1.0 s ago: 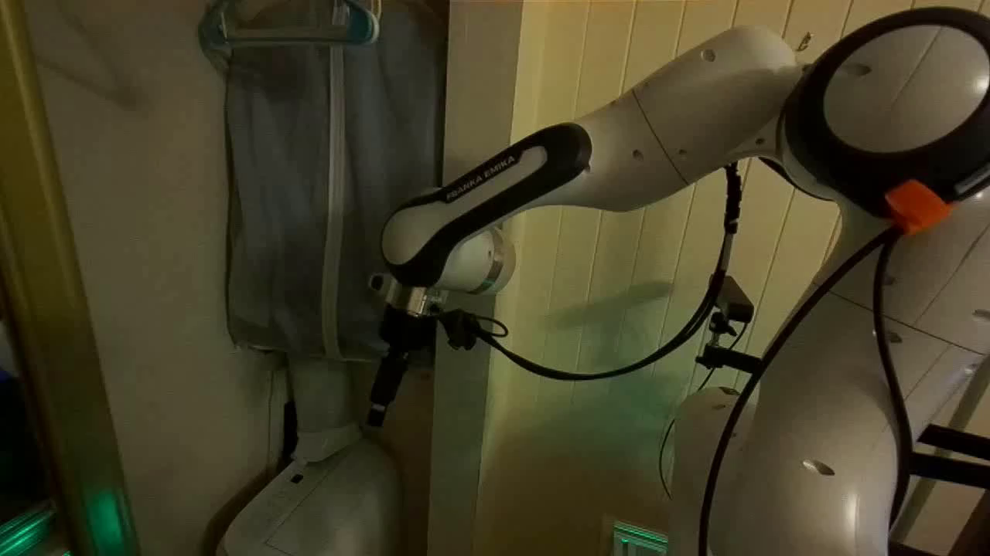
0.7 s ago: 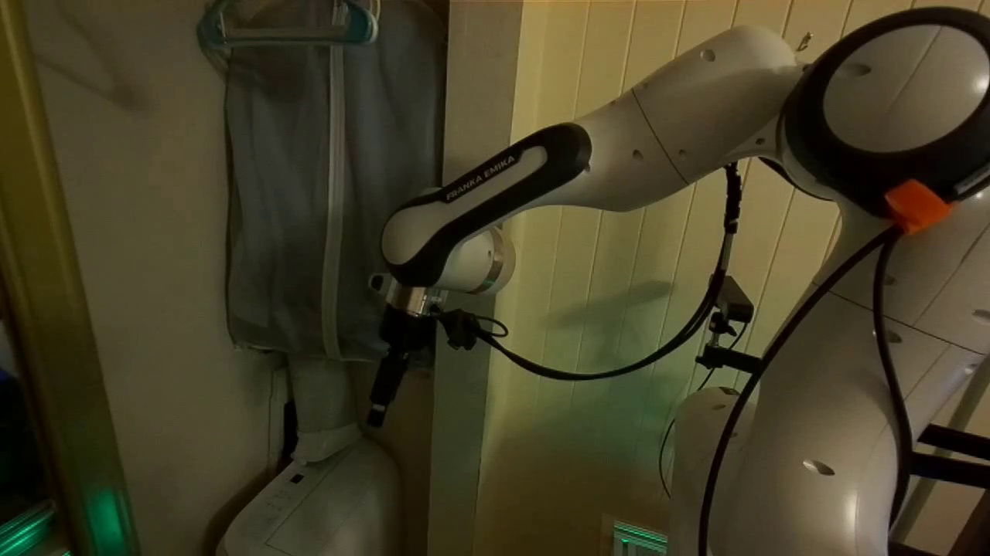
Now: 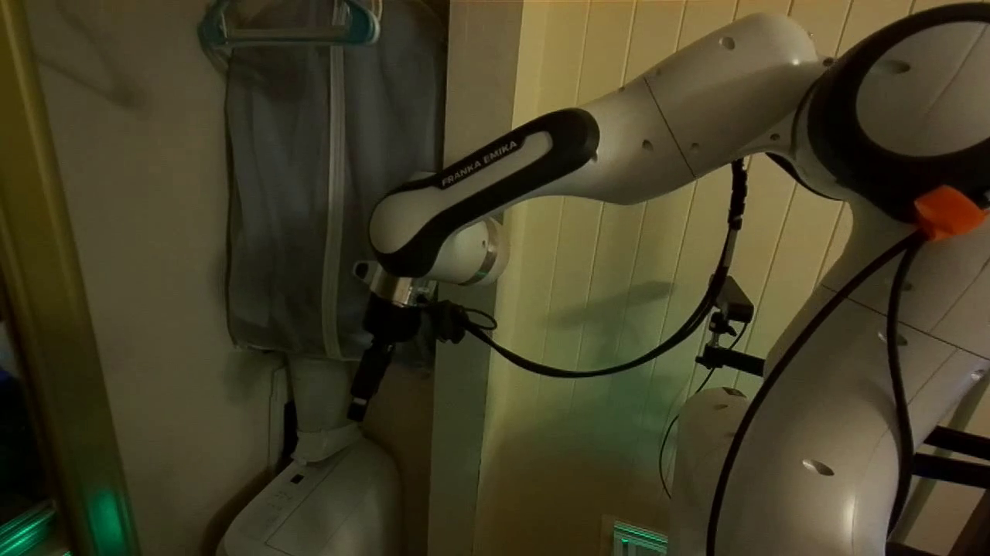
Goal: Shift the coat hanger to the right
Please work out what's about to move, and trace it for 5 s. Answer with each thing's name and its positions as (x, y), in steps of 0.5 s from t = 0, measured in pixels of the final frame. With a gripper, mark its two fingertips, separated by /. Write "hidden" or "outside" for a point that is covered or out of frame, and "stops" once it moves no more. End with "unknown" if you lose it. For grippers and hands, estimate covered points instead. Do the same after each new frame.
white plastic coat hanger: (291, 11) (291, 11) (291, 11) hidden hidden (291, 11) (290, 11) (288, 9) (288, 7) (272, 2) (246, 17)
gripper: (375, 388)/(360, 414) (332, 307)/(303, 331) (308, 191)/(263, 204) (275, 100)/(218, 99) (270, 66)/(202, 49) outside outside outside outside outside (331, 16)/(325, 14)

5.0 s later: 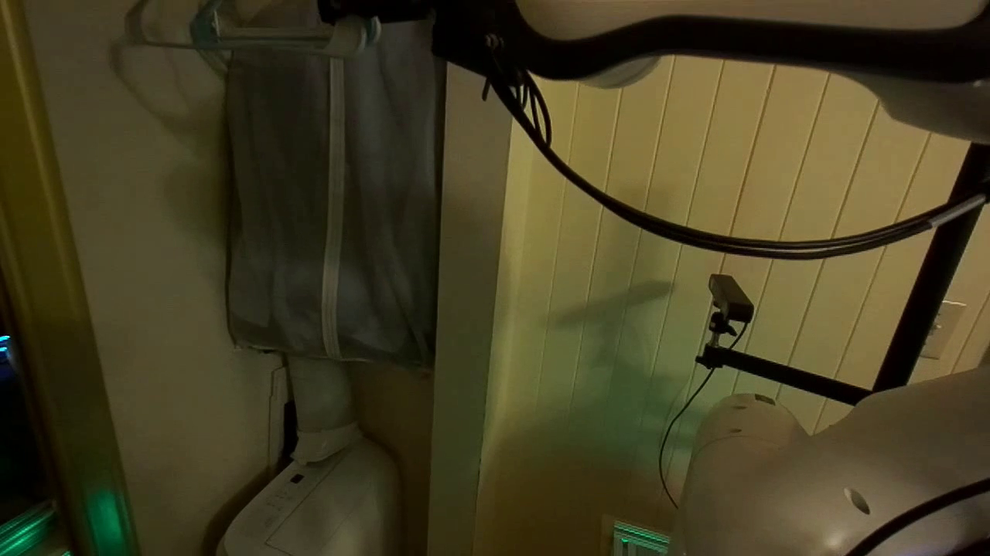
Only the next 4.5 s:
white plastic coat hanger: (246, 17) (252, 46) (254, 11) hidden hidden (251, 5) (258, 8) (276, 8) stops
gripper: (331, 16)/(325, 14) (331, 54)/(326, 52) (333, 7)/(327, 5) outside outside outside outside outside outside/(262, 4) (374, 209)/(345, 235)

